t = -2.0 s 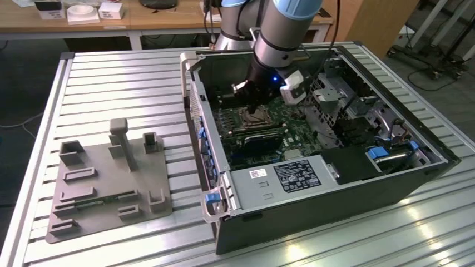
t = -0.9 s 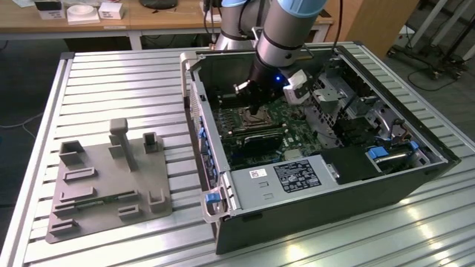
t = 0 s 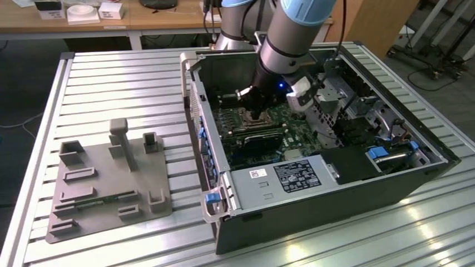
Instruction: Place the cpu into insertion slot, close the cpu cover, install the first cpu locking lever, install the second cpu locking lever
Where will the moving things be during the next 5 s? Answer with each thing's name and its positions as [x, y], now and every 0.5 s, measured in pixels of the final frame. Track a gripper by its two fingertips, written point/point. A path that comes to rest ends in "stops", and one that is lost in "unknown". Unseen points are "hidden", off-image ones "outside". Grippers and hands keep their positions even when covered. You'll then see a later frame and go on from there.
gripper: [255, 118]/[255, 118] [254, 118]/[254, 118] [253, 120]/[253, 120] [252, 121]/[252, 121] [250, 123]/[250, 123] [248, 124]/[248, 124] stops

